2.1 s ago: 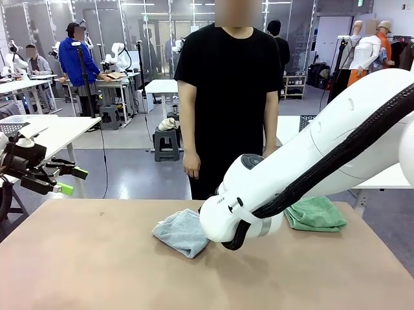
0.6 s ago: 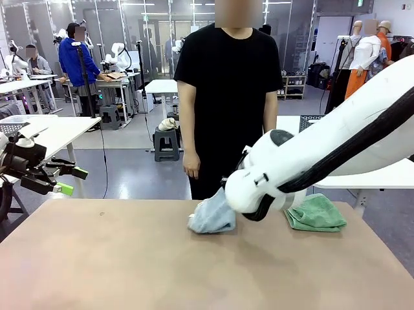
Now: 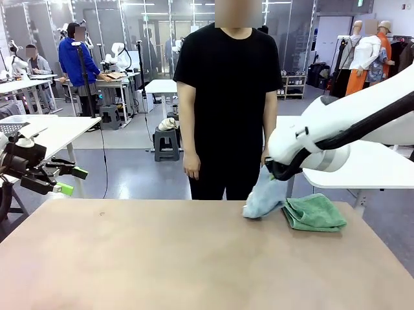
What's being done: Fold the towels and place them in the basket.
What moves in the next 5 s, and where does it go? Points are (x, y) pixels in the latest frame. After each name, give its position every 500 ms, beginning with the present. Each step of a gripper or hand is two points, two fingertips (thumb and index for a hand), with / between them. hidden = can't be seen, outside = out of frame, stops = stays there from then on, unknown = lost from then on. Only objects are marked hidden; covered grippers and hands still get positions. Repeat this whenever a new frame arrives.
light blue towel: (267, 192) (283, 191) (298, 189) (298, 189) (299, 190) (302, 192) (305, 194) (308, 197) (311, 199) stops
robot's right gripper: (272, 179)/(271, 179) (291, 173)/(290, 173) (304, 168)/(303, 168) (305, 168)/(305, 168) (307, 171)/(306, 171) (315, 172)/(314, 172) (316, 178)/(315, 178) (324, 183)/(324, 183) (333, 186)/(327, 187) (340, 182)/(325, 185) (367, 146)/(352, 148)

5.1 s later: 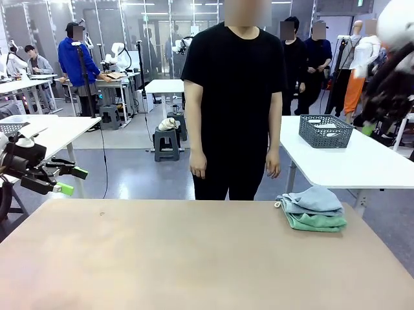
light blue towel: (312, 201) (312, 201) (312, 201) (312, 201) (312, 201) (310, 200) (304, 181) (314, 142) (318, 136) (323, 131) (325, 127)
green towel: (314, 216) (314, 216) (314, 216) (314, 216) (314, 216) (313, 214) (313, 195) (329, 147) (329, 142) (329, 136) (328, 133)
hand on the left: (205, 172)/(204, 178) (210, 169)/(209, 176) (213, 173)/(211, 180) (211, 185)/(210, 192) (196, 190)/(194, 197) (183, 187)/(182, 194) (191, 191)/(189, 199) (222, 200)/(218, 207) (241, 191)/(236, 197) (259, 181)/(254, 187) (273, 176)/(267, 182)
hand on the right: (267, 170)/(270, 176) (270, 170)/(272, 176) (273, 172)/(275, 178) (276, 177)/(278, 183) (313, 176)/(322, 184) (316, 197)/(334, 200) (311, 177)/(324, 179) (319, 133)/(325, 131) (321, 129)/(328, 126) (322, 125)/(330, 122) (313, 125)/(320, 123)
robot's right gripper: (379, 135)/(363, 136) (411, 112)/(393, 106) (411, 122)/(391, 116) (413, 121)/(394, 114) stops

